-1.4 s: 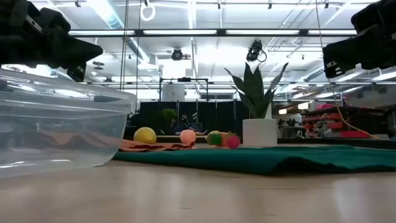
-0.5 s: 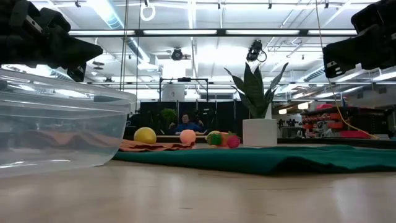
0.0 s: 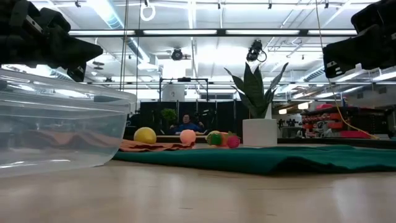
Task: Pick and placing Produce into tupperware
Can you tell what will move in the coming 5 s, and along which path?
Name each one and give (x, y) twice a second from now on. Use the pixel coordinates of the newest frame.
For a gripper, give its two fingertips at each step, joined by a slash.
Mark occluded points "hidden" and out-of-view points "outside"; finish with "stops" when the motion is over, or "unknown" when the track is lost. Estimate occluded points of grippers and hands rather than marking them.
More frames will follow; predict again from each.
robot's left gripper: (101, 52)/(100, 50) (102, 52)/(100, 50) (101, 52)/(100, 50) (102, 52)/(100, 50) (102, 52)/(101, 50) (109, 51)/(109, 50) (108, 47)/(108, 47) (100, 34)/(100, 33) (96, 30)/(96, 28) (91, 1)/(91, 1) (113, 8)/(113, 7)
robot's right gripper: (327, 50)/(327, 50) (327, 50)/(327, 50) (327, 50)/(327, 50) (327, 50)/(327, 50) (327, 50)/(327, 50) (310, 26)/(310, 26) (314, 11)/(314, 11) (312, 10)/(312, 10) outside outside (278, 3)/(278, 3)

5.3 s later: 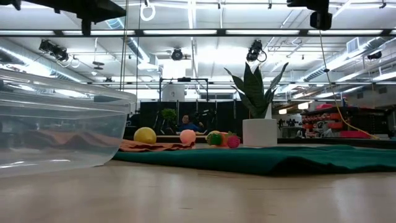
robot's left gripper: (128, 15)/(129, 14) (149, 19)/(150, 18) (155, 19)/(155, 18) (156, 16)/(156, 14) (134, 45)/(135, 43) (129, 51)/(131, 49) stops
robot's right gripper: (288, 3)/(288, 3) (361, 3)/(361, 3) outside outside outside outside outside outside outside outside outside

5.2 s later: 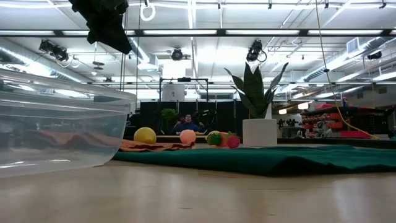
green lime: hidden hidden (395, 121) (342, 113) (257, 71) (195, 19) (159, 10) (122, 22) (72, 21) (37, 23) (44, 51)
robot's left gripper: (129, 53)/(131, 50) (129, 53)/(131, 50) (128, 53)/(131, 50) (128, 53)/(131, 50) (128, 53)/(131, 50) (128, 53)/(131, 51) (127, 56)/(130, 54) (121, 62)/(124, 60) (118, 64)/(121, 62) (118, 64)/(121, 62) (110, 68)/(113, 66)
robot's right gripper: outside outside outside (359, 123)/(330, 126) (245, 74)/(234, 78) (191, 9)/(186, 17) outside/(146, 8) (125, 36)/(122, 43) (59, 20)/(63, 28) (24, 11)/(39, 21) (0, 30)/(29, 47)

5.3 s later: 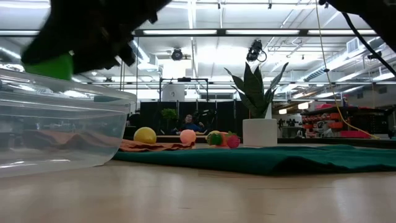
green lime: (48, 68) (54, 74) (45, 107) (43, 109) (45, 111) (41, 121) (53, 136) (80, 136) (85, 137) stops
robot's left gripper: (110, 69)/(113, 67) (110, 69)/(113, 67) (109, 69)/(113, 67) (108, 69)/(111, 68) (108, 69)/(111, 68) (108, 69)/(111, 68) (108, 69)/(111, 68) (108, 70)/(111, 68) (109, 69)/(112, 67) (113, 73)/(119, 67) (122, 101)/(135, 93)
robot's right gripper: (37, 64)/(58, 75) (41, 71)/(60, 82) (22, 99)/(44, 108) (31, 107)/(52, 115) (27, 106)/(47, 115) (24, 105)/(47, 115) (22, 104)/(48, 115) (63, 23)/(80, 41) outside outside outside

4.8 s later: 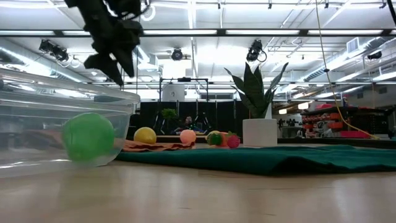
robot's left gripper: (123, 86)/(133, 78) (133, 111)/(147, 103) (139, 111)/(157, 99) (131, 123)/(157, 112) (125, 134)/(159, 126) (129, 134)/(163, 124) (127, 138)/(158, 131) (132, 141)/(162, 134) (132, 141)/(161, 134) (135, 140)/(158, 135) (138, 140)/(156, 135)
robot's right gripper: outside (264, 16)/(275, 21) (260, 41)/(279, 42) (278, 58)/(297, 55) (320, 55)/(336, 58) (326, 48)/(337, 57) (319, 42)/(331, 54) stops

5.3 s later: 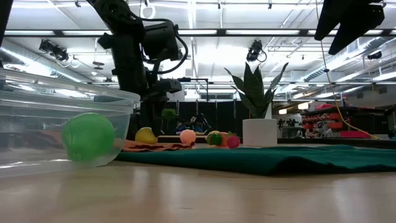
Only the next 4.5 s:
yellow lemon: (146, 138) (162, 123) (176, 69) (123, 75) (70, 81) (35, 95) (42, 120) (49, 123) (60, 130) (70, 137)
robot's left gripper: (138, 140)/(156, 135) (155, 125)/(172, 118) (169, 75)/(181, 62) (122, 56)/(130, 41) (55, 63)/(63, 52) (30, 98)/(48, 94) (39, 123)/(56, 122) (49, 125)/(65, 125) (52, 125)/(71, 125) (83, 79)/(105, 66)

